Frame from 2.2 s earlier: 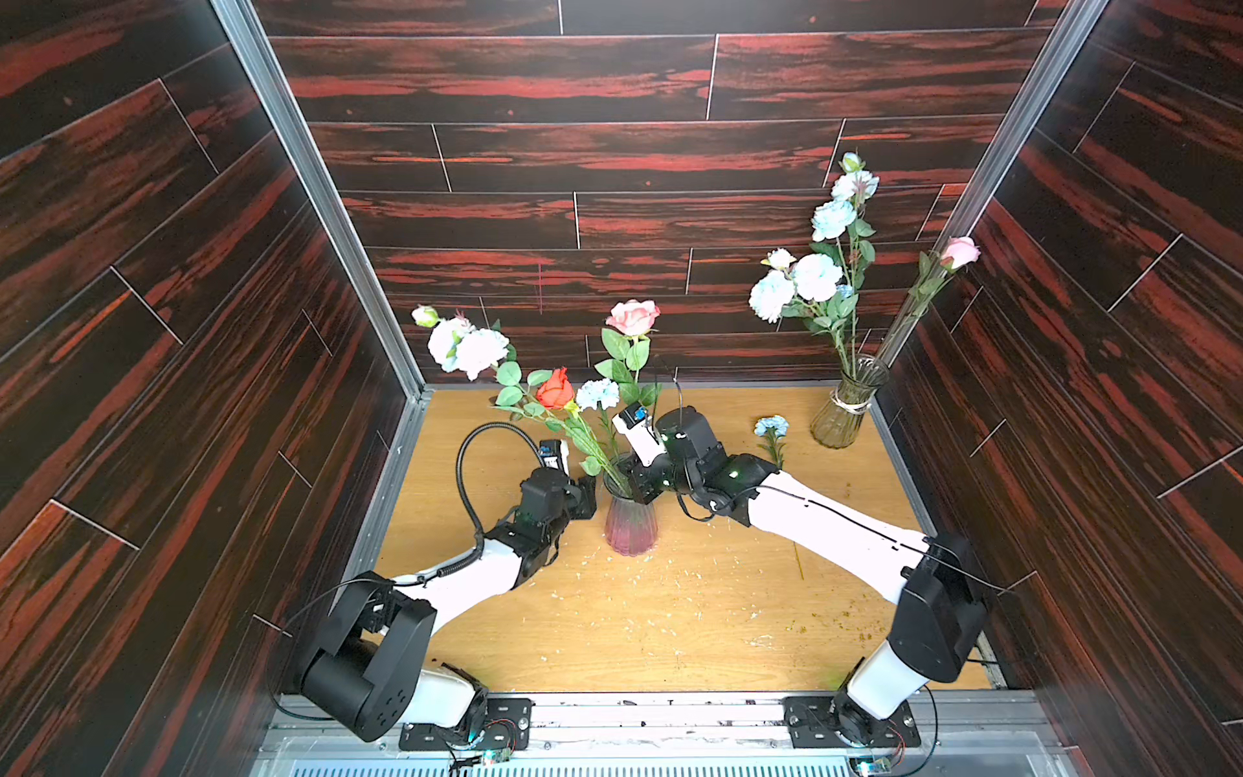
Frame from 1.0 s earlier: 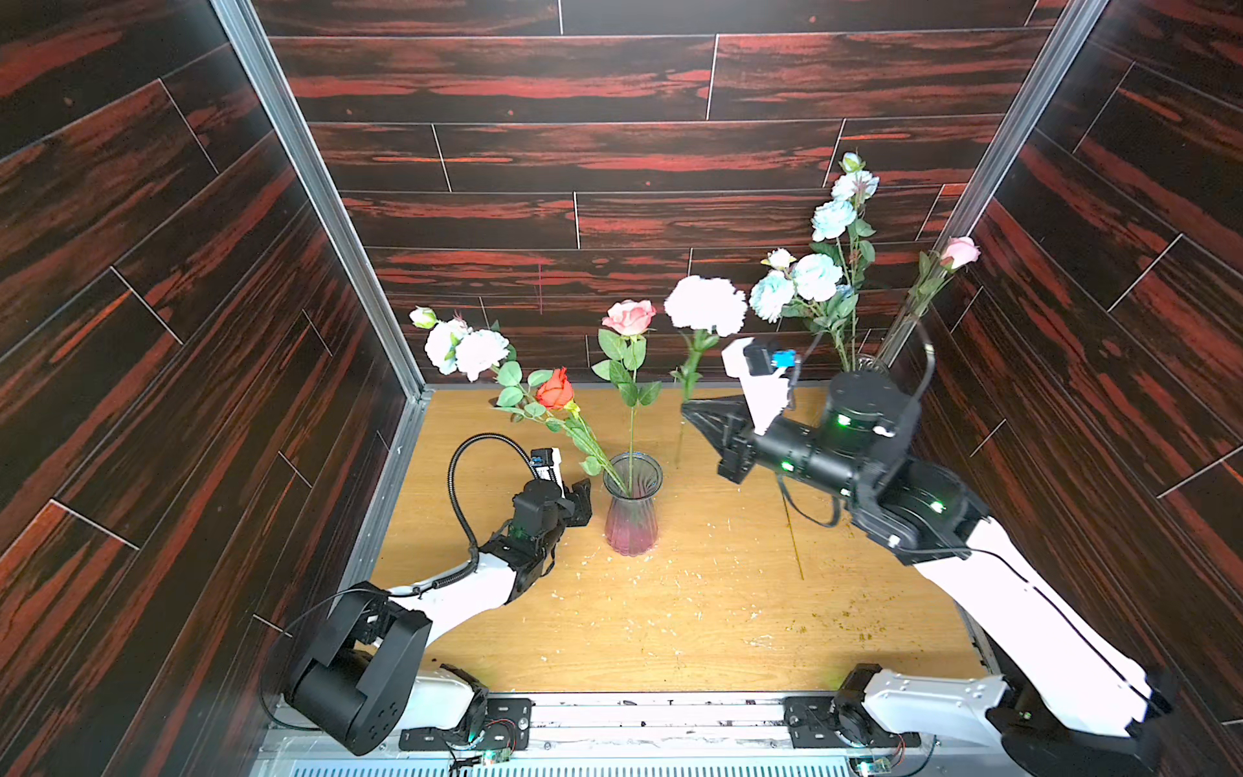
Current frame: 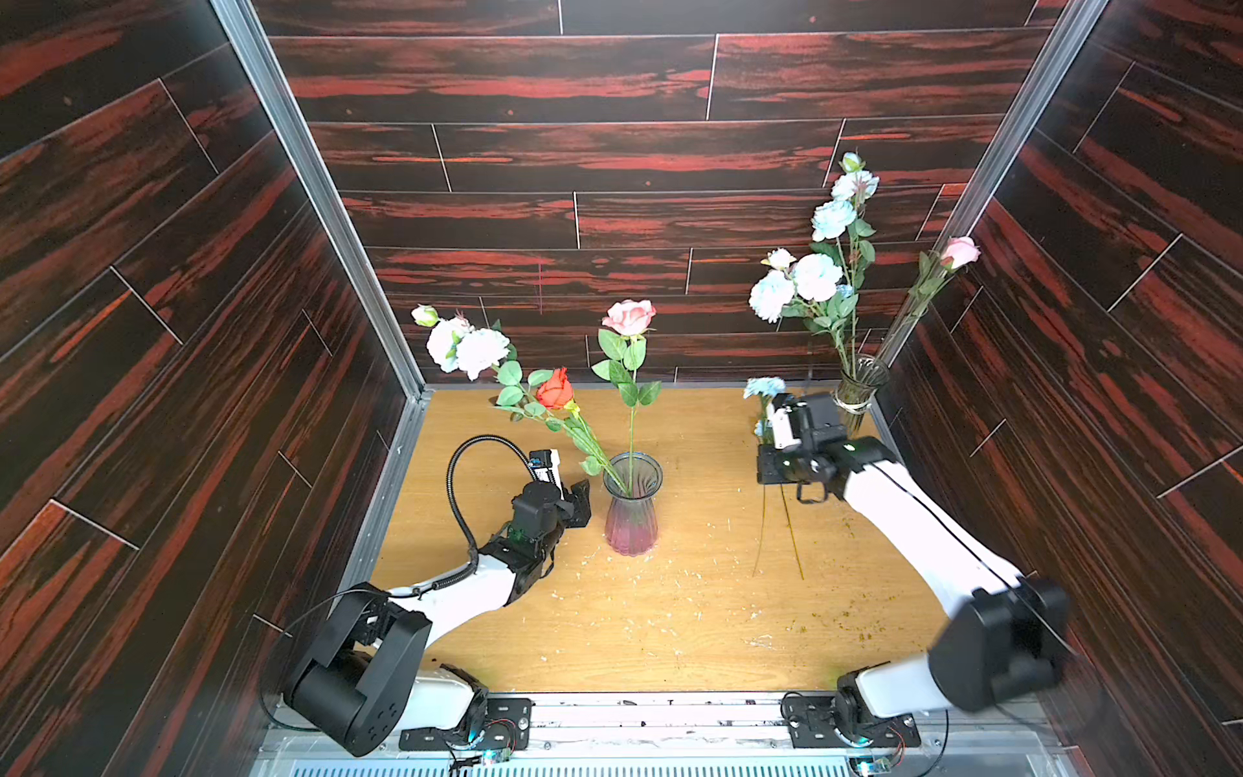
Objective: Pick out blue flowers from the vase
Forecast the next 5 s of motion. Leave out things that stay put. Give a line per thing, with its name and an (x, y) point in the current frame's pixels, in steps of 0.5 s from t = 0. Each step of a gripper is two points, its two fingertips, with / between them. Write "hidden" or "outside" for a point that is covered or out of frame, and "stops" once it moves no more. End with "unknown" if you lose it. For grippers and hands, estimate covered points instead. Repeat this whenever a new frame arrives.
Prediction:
light blue carnation: (763, 458) (754, 462) (755, 468) (760, 477) (765, 480) stops
robot's left gripper: (563, 485)/(587, 483) (563, 485)/(587, 483) (563, 485)/(587, 483) (563, 485)/(587, 483) (563, 485)/(587, 483) (563, 485)/(587, 483) (563, 485)/(587, 483) (563, 485)/(587, 483) (540, 494)/(566, 492) (532, 492)/(558, 491) (510, 462)/(536, 457)
robot's right gripper: (764, 464)/(764, 464) (756, 460)/(757, 460) (759, 469)/(760, 469) (764, 481)/(764, 481) (763, 482)/(769, 482) (762, 486)/(763, 486) (766, 491)/(766, 491) (763, 481)/(775, 482) (733, 455)/(752, 452) (657, 463)/(666, 456) (582, 460)/(585, 455)

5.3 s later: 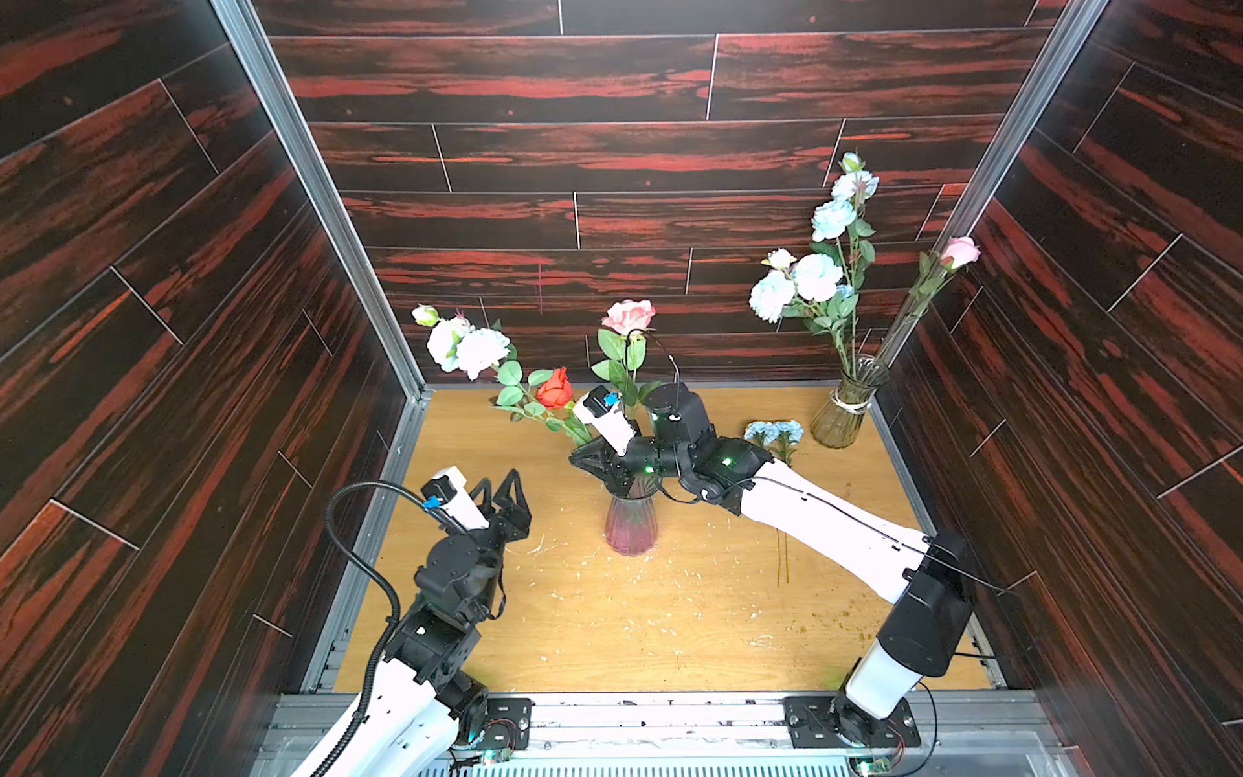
pale blue peony branch: (517, 396) (517, 396) (522, 388) (525, 387) (525, 387) (521, 391) (527, 377) (536, 339) (547, 342) (556, 362) (570, 294)
red rose: (585, 439) (585, 439) (587, 435) (589, 434) (590, 433) (589, 435) (592, 435) (608, 430) stops
robot's left gripper: (490, 480)/(516, 473) (499, 495)/(526, 486) (496, 492)/(522, 482) (500, 492)/(526, 482) (502, 490)/(527, 480) (507, 488)/(533, 479) (511, 490)/(540, 481) (515, 490)/(544, 482) (521, 488)/(550, 480) (546, 442)/(572, 444) (555, 456)/(581, 457)
robot's right gripper: (571, 459)/(574, 455) (573, 445)/(577, 439) (572, 442)/(577, 434) (572, 443)/(581, 431) (575, 438)/(584, 426) (574, 435)/(579, 428) (576, 429)/(577, 428) (589, 407)/(590, 405) (596, 420)/(597, 419) (603, 433)/(604, 431) (607, 391)/(608, 390)

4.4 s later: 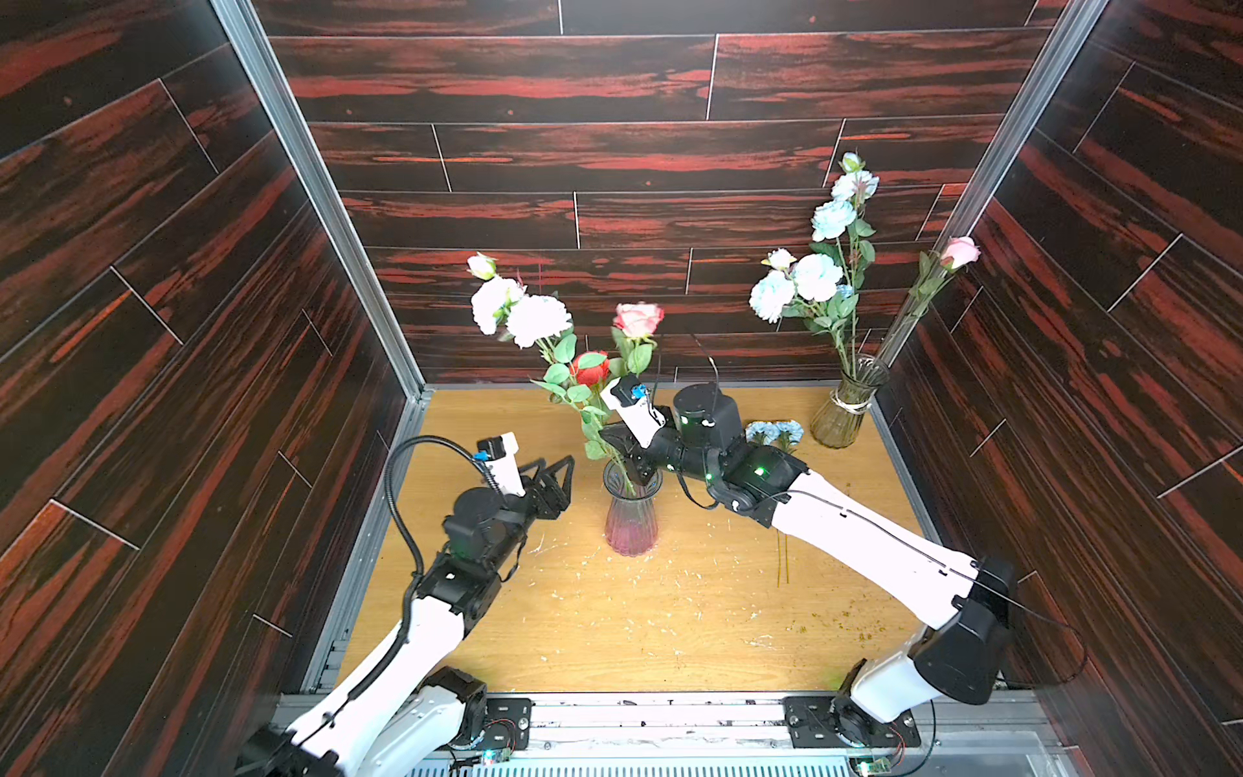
pale blue peony branch: (555, 365) (564, 322) (616, 233) (720, 214) (754, 320) (749, 420) (746, 457) (742, 475) (742, 488) stops
robot's right gripper: (601, 433)/(602, 431) (603, 411)/(604, 409) (651, 351)/(652, 349) (738, 331)/(741, 330) (765, 392)/(767, 391) (757, 442)/(759, 442) (744, 475)/(746, 475) (743, 497)/(744, 497) (751, 499)/(752, 499) (756, 501)/(759, 500) (750, 487)/(768, 484)

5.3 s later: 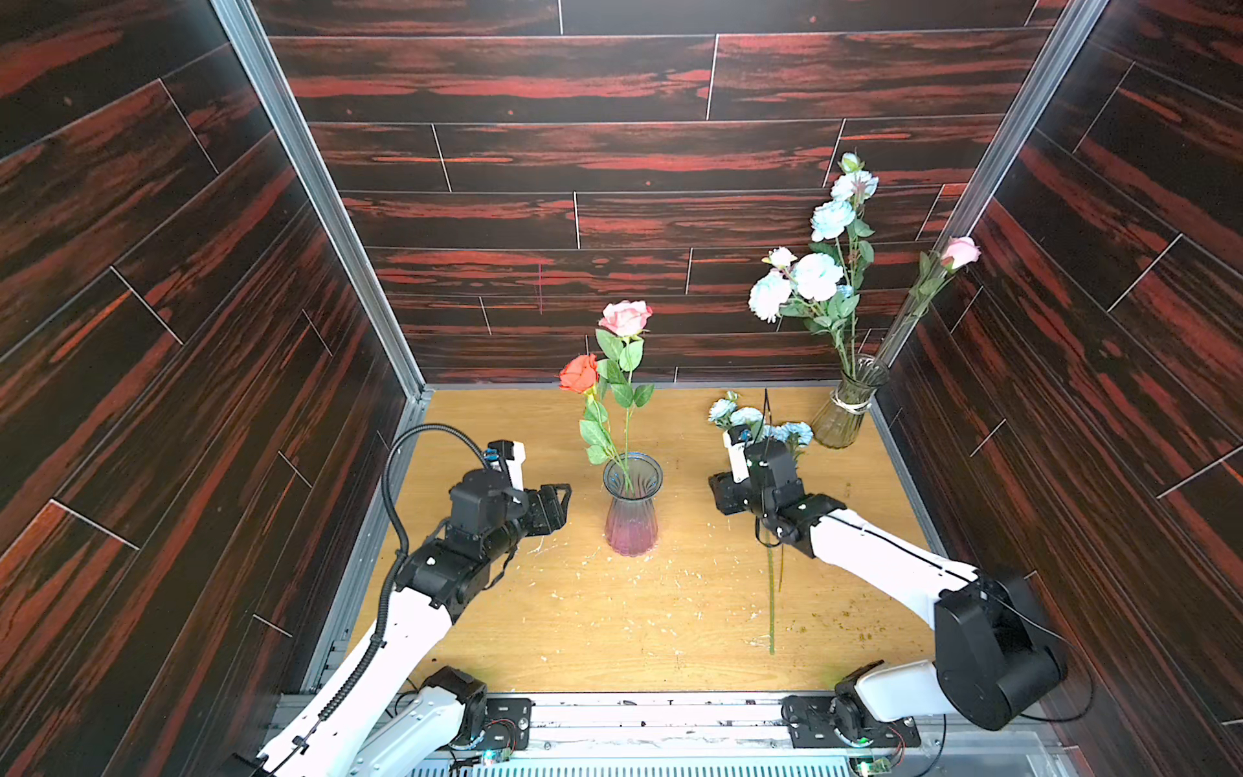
purple glass vase: (631, 505) (631, 505) (631, 505) (631, 505) (606, 491) (536, 447) (484, 416) (466, 406) stops
red rose: (600, 429) (600, 429) (600, 429) (618, 423) (652, 427) (566, 381) (502, 349) (483, 341) (453, 341) (445, 342) (448, 333)
pink rose: (625, 392) (625, 392) (625, 392) (647, 396) (689, 431) (596, 379) (526, 340) (507, 332) (478, 333) (489, 347) (476, 319)
robot's left gripper: (538, 493)/(569, 489) (580, 488)/(611, 484) (591, 488)/(619, 486) (608, 484)/(621, 484) (594, 473)/(600, 472) (502, 423)/(507, 421) (461, 397)/(465, 394) (444, 393)/(448, 389) (431, 406)/(444, 396) (426, 411)/(450, 394) (420, 392)/(444, 376)

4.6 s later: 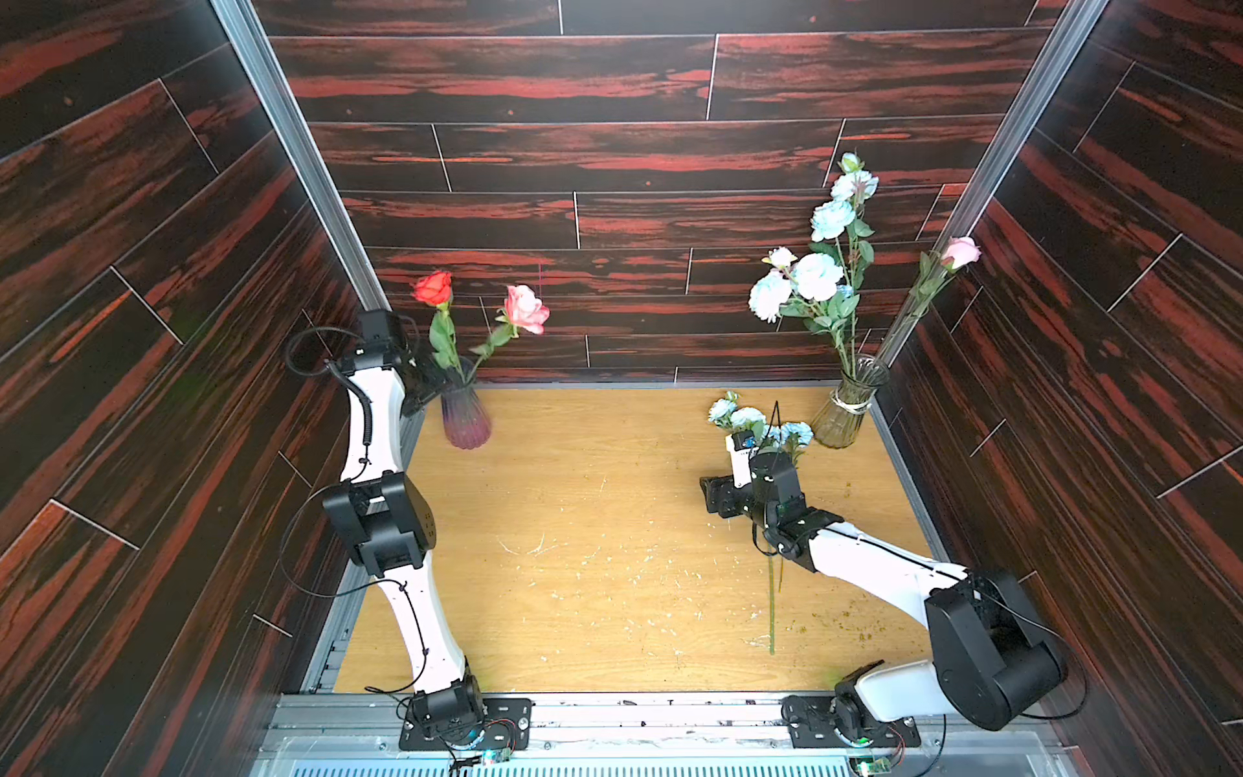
red rose: (445, 342) (449, 330) (464, 332) stops
pink rose: (493, 350) (472, 311) (484, 318) stops
robot's left gripper: (422, 402)/(446, 384) (422, 396)/(445, 380) (415, 390)/(440, 373) (441, 374)/(469, 357) (519, 478)/(548, 472) (543, 477)/(569, 474) (552, 476)/(578, 474) stops
robot's right gripper: (701, 481)/(736, 474) (701, 481)/(735, 474) (700, 481)/(735, 474) (701, 482)/(734, 475) (744, 451)/(782, 449) (892, 383)/(925, 401) (920, 369)/(936, 390) (893, 359)/(906, 377) (885, 371)/(899, 387) (874, 370)/(890, 382) (876, 374)/(880, 378)

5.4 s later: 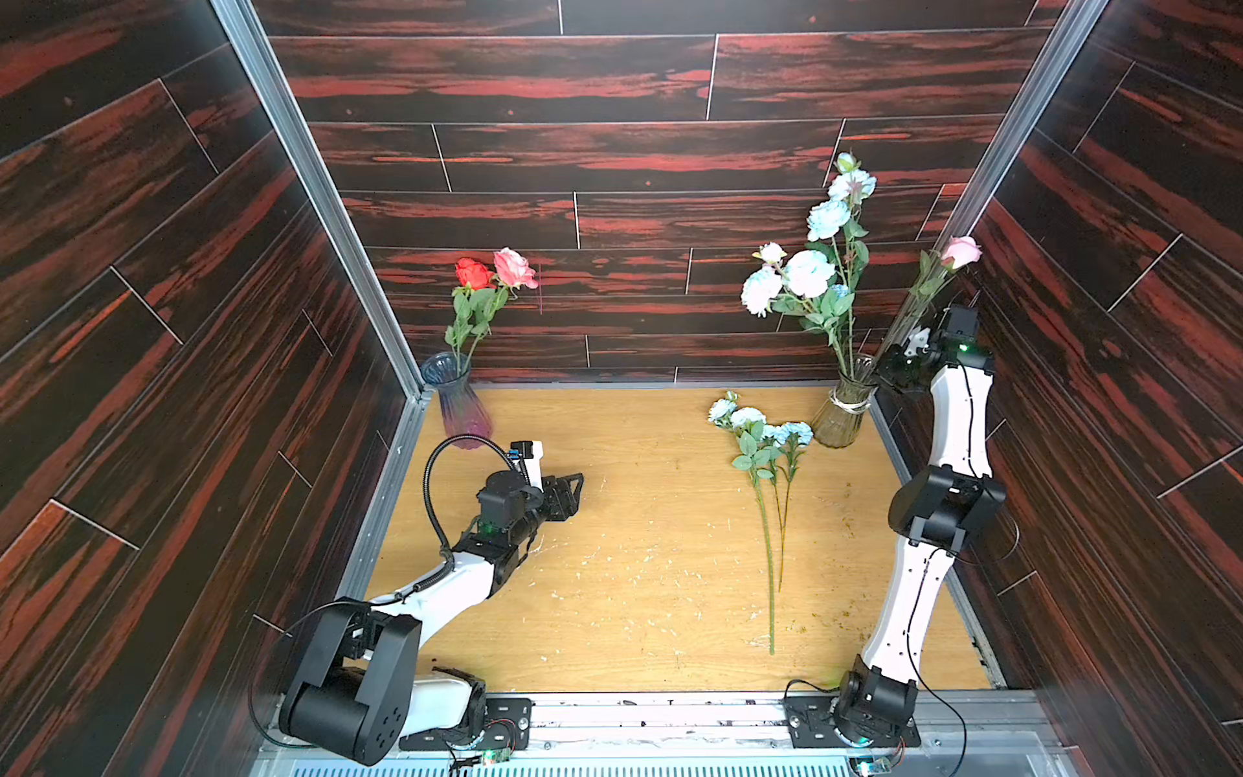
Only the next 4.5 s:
amber glass vase: (847, 404) (847, 406) (844, 414) (845, 402) (744, 444) (673, 482) (648, 505) (639, 511) (631, 513) (625, 515)
bunch of pale blue and white peonies: (816, 276) (800, 282) (776, 308) (777, 303) (672, 437) (609, 508) (575, 500) (551, 493) (527, 490) (509, 488)
pale pink rose: (921, 303) (925, 307) (927, 314) (959, 317) (819, 347) (719, 380) (689, 393) (674, 394) (659, 394) (647, 394)
robot's right gripper: (875, 374)/(879, 377) (872, 379)/(875, 382) (858, 400)/(862, 402) (871, 381)/(875, 384) (757, 429)/(761, 430) (680, 476)/(684, 476) (660, 482)/(664, 482) (642, 486)/(646, 486) (624, 477)/(637, 476) (635, 475)/(651, 470)

